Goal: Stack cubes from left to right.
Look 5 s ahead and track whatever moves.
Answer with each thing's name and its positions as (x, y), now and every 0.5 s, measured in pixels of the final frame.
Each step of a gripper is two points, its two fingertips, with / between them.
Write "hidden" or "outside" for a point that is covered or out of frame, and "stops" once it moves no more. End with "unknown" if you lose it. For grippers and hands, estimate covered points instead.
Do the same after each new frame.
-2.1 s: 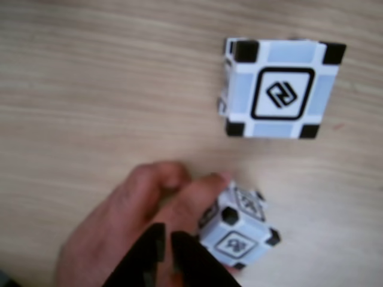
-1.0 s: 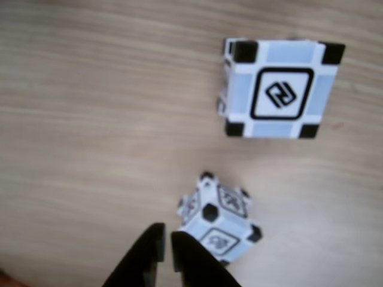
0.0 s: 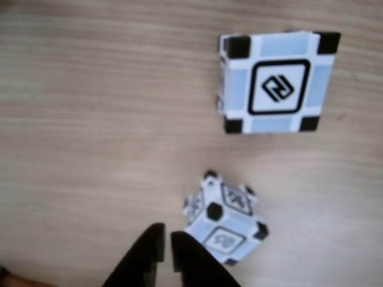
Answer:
white cube with crossed symbol: (224, 217) (197, 236) (144, 269) (113, 282) (116, 284) hidden hidden hidden hidden hidden hidden
white cube with layered diamond symbol: hidden hidden (230, 40) (204, 99) (202, 103) (234, 116) (286, 157) (276, 186) (248, 210) (239, 223) (255, 220)
white cube with paperclip symbol: (275, 83) (239, 121) (179, 189) (154, 220) (155, 223) (192, 246) (215, 274) hidden hidden hidden hidden
black robot gripper: (159, 225)/(178, 233) (159, 225)/(178, 233) (159, 225)/(178, 233) (159, 225)/(225, 237) (159, 225)/(344, 245) (159, 225)/(380, 260) (159, 225)/(382, 265) stops

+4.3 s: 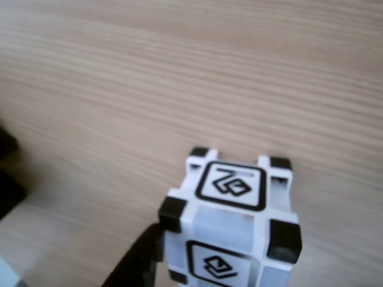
white cube with layered diamond symbol: (232, 225) (249, 221) (265, 218) (281, 214) (299, 185) (365, 251) (329, 248) (288, 238) (254, 230) stops
white cube with paperclip symbol: hidden hidden hidden (224, 286) (235, 285) hidden hidden hidden hidden hidden (196, 197)
black robot gripper: (159, 225)/(382, 266) (158, 225)/(382, 266) (158, 225)/(382, 266) (158, 225)/(382, 266) (158, 225)/(382, 266) (158, 225)/(382, 266) (158, 225)/(382, 266) (157, 225)/(368, 254) (156, 225)/(356, 245) stops

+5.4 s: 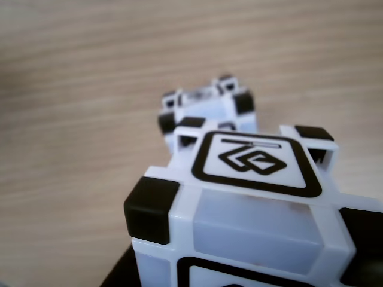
white cube with crossed symbol: hidden hidden (214, 138) (213, 120) (206, 106) (183, 105) (191, 107) (198, 114) (203, 127) (209, 140) (235, 181)
white cube with layered diamond symbol: (256, 230) (256, 230) (256, 230) (256, 230) (256, 230) (256, 230) (256, 230) (258, 228) (262, 223) (266, 218) (285, 249)
white cube with paperclip symbol: (208, 124) (241, 31) (159, 0) hidden hidden hidden hidden hidden hidden hidden hidden
black robot gripper: (156, 225)/(356, 245) (157, 225)/(356, 245) (157, 225)/(356, 245) (157, 225)/(356, 245) (157, 225)/(356, 245) (157, 225)/(356, 245) (157, 225)/(356, 245) (157, 225)/(360, 247) (158, 225)/(370, 253) (158, 225)/(379, 258) (158, 225)/(382, 262)

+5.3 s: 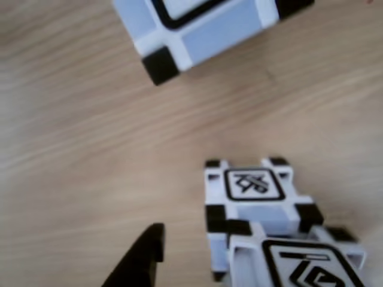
white cube with crossed symbol: (260, 216) (233, 213) (205, 246) (214, 276) hidden hidden hidden hidden hidden hidden hidden
white cube with layered diamond symbol: (302, 282) (266, 272) (220, 285) hidden hidden hidden hidden hidden hidden hidden hidden
white cube with paperclip symbol: (203, 3) (194, 35) (190, 105) (234, 169) (301, 242) (280, 239) (278, 245) (272, 251) (248, 234) stops
black robot gripper: (158, 225)/(382, 263) (159, 225)/(382, 263) (159, 225)/(382, 263) (159, 225)/(382, 263) (158, 225)/(382, 263) (157, 225)/(382, 263) (157, 225)/(382, 263) (158, 225)/(382, 256) (155, 225)/(326, 239) stops

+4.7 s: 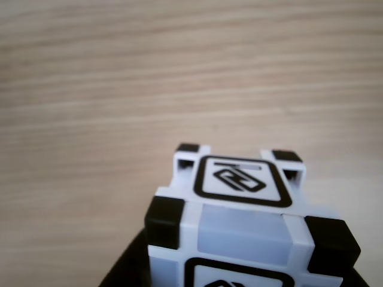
white cube with crossed symbol: hidden hidden (169, 198) (179, 177) (189, 156) (173, 124) (158, 99) (166, 99) (167, 101) (161, 102) (156, 102)
white cube with layered diamond symbol: hidden hidden hidden hidden (223, 178) (202, 151) (188, 122) (199, 121) (200, 124) (194, 124) (187, 124)

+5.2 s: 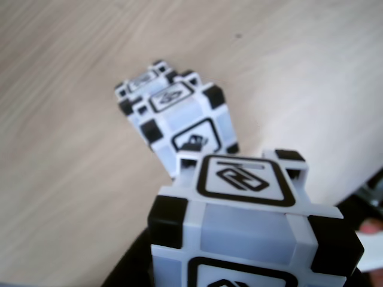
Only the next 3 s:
white cube with crossed symbol: (153, 102) (158, 104) (163, 106) (164, 107) (169, 120) (179, 178) (157, 210)
white cube with layered diamond symbol: (185, 124) (191, 129) (198, 133) (191, 132) (195, 149) (199, 221) (168, 255)
white cube with paperclip symbol: (250, 232) (254, 227) (258, 221) (249, 213) (248, 227) (224, 280) (183, 286)
black robot gripper: (157, 225)/(327, 239) (158, 225)/(343, 242) (159, 224)/(358, 244) (159, 224)/(382, 253) (159, 224)/(382, 259) (159, 224)/(345, 252) (159, 225)/(192, 230)

